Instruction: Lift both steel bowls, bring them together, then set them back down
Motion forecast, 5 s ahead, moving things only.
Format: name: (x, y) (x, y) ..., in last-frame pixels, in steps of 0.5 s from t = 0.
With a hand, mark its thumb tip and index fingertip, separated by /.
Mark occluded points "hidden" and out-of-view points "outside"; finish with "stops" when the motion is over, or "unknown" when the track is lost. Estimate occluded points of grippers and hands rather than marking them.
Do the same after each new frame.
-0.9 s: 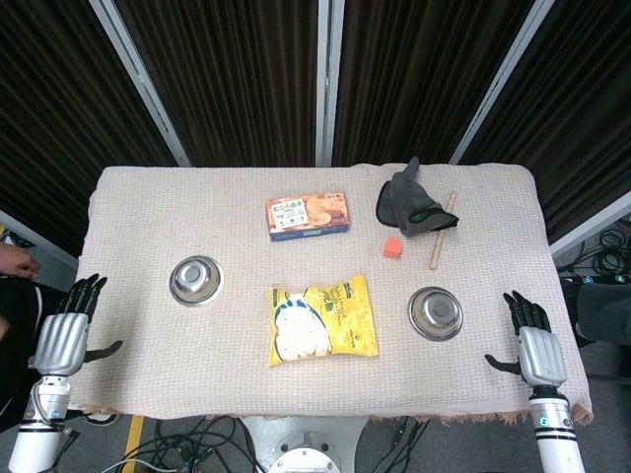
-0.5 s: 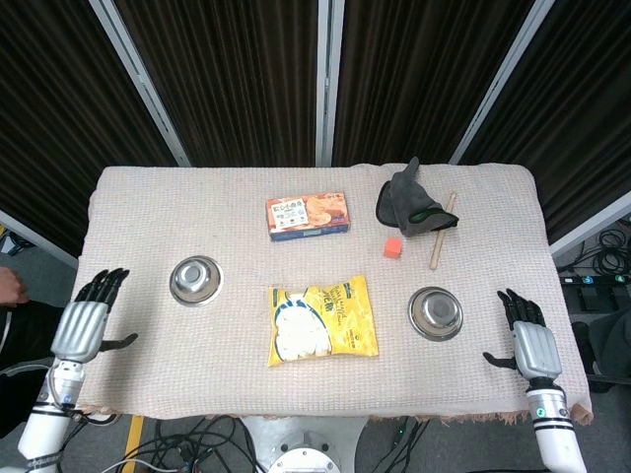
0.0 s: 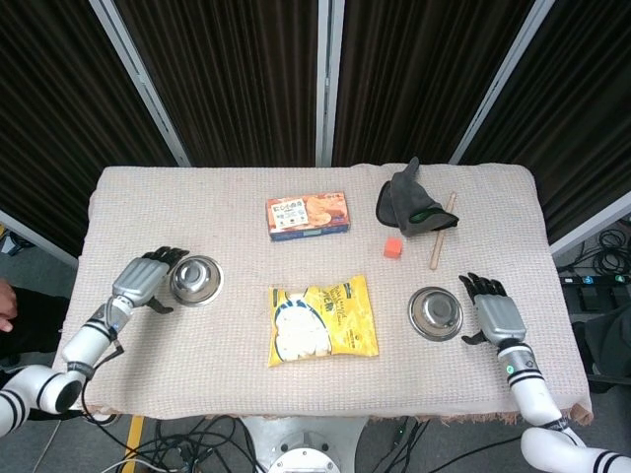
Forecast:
steel bowl: (196, 281) (196, 281) (197, 277) (198, 260) (220, 249) (269, 255) (292, 259) (281, 246) (283, 246) (222, 244) (189, 258)
steel bowl: (435, 313) (435, 313) (434, 309) (433, 294) (422, 267) (357, 251) (314, 255) (315, 251) (306, 252) (356, 258) (427, 285)
left robot hand: (173, 309)/(188, 251) (181, 301)/(199, 247) (194, 301)/(210, 252) (198, 285)/(204, 237) (223, 277)/(224, 222) (271, 286)/(273, 224) (291, 291)/(290, 226) (278, 277)/(276, 212) (278, 275)/(274, 210) (221, 271)/(212, 215) (192, 281)/(182, 232)
right robot hand: (462, 338)/(459, 276) (444, 337)/(439, 282) (440, 331)/(436, 278) (436, 320)/(437, 265) (411, 296)/(425, 235) (344, 286)/(352, 220) (311, 295)/(314, 223) (309, 291)/(319, 224) (300, 291)/(314, 226) (350, 293)/(357, 231) (428, 316)/(425, 257)

